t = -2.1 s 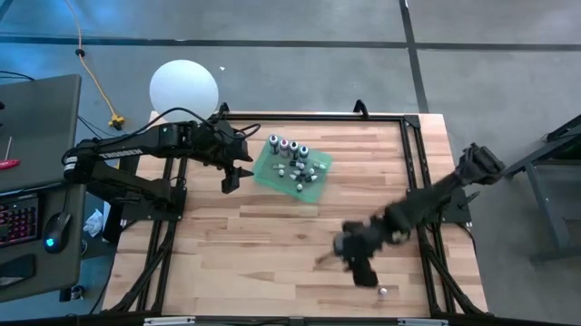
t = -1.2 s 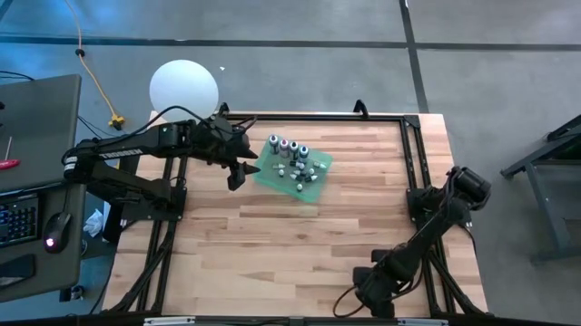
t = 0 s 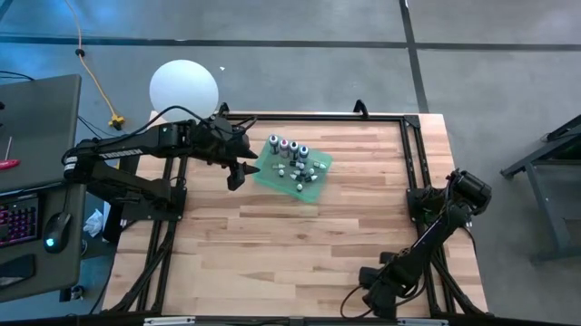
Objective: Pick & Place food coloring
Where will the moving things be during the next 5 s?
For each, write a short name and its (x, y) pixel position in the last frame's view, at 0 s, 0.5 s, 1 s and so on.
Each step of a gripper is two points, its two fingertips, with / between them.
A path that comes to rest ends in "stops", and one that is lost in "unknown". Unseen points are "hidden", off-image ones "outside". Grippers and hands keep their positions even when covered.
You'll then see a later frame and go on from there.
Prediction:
robot's right gripper: (383, 295)/(384, 288) (372, 286)/(372, 285) (316, 223)/(316, 223) (328, 234)/(329, 231) (376, 277)/(383, 266) (384, 294)/(391, 282) (384, 296)/(391, 285) (387, 297)/(393, 288) (387, 296)/(392, 290) (386, 296)/(388, 293) (347, 244)/(348, 241)

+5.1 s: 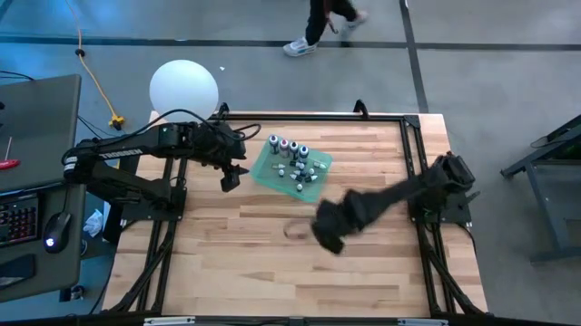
robot's left gripper: (246, 158)/(248, 170) (243, 159)/(245, 171) (242, 158)/(245, 169) (241, 158)/(243, 170) (237, 155)/(240, 167) (204, 150)/(207, 162) (210, 159)/(211, 171) (218, 161)/(218, 173) (229, 168)/(229, 180) stops
robot's right gripper: (338, 225)/(340, 223) (318, 177)/(319, 175) (314, 188)/(314, 185) (315, 193)/(315, 188) (314, 187)/(315, 178) (315, 166)/(316, 156) (343, 174)/(344, 165) (359, 177)/(360, 167) (357, 184)/(357, 174) (358, 181)/(359, 172) (357, 186)/(358, 177)

